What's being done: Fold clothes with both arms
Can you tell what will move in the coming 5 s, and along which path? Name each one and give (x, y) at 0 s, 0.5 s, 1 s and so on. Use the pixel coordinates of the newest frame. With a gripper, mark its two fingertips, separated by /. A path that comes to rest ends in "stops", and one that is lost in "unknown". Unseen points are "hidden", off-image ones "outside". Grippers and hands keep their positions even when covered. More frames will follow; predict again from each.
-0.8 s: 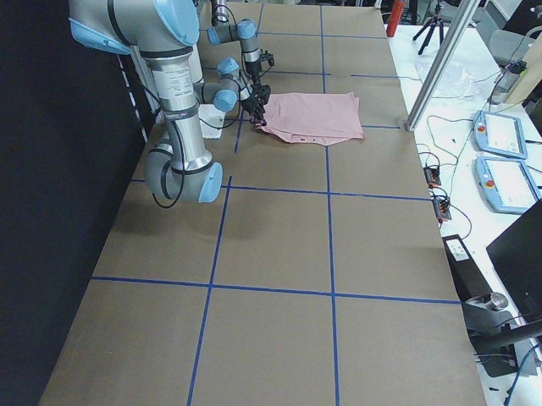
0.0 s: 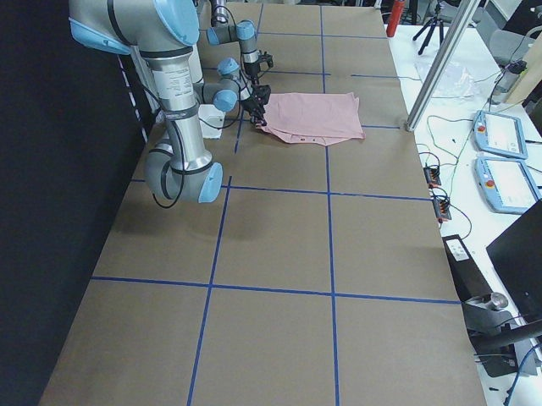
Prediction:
pink cloth garment: (311, 118) (297, 114) (283, 110) (278, 111) (283, 113) (292, 116) (296, 116) stops
robot's left gripper: (259, 97)/(259, 99) (257, 90)/(257, 90) (244, 61)/(244, 61) (254, 61)/(254, 61) (278, 64)/(278, 64) (307, 77)/(307, 77) (326, 74)/(325, 80) (327, 60)/(323, 69) (326, 27)/(319, 37) outside/(318, 1) outside
robot's right gripper: (265, 126)/(265, 126) (263, 123)/(263, 123) (246, 108)/(246, 108) (247, 106)/(247, 107) (273, 109)/(273, 109) (309, 120)/(309, 121) (329, 121)/(329, 131) (336, 120)/(336, 134) (336, 135)/(340, 151) (333, 187)/(345, 206) (295, 259)/(300, 287)

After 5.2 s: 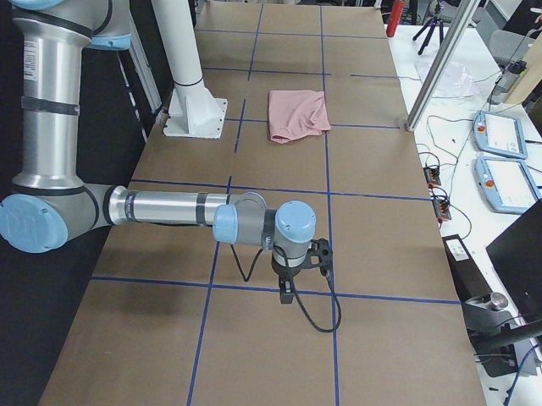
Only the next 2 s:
robot's right gripper: (282, 267)/(285, 297) (275, 270)/(275, 301) stops

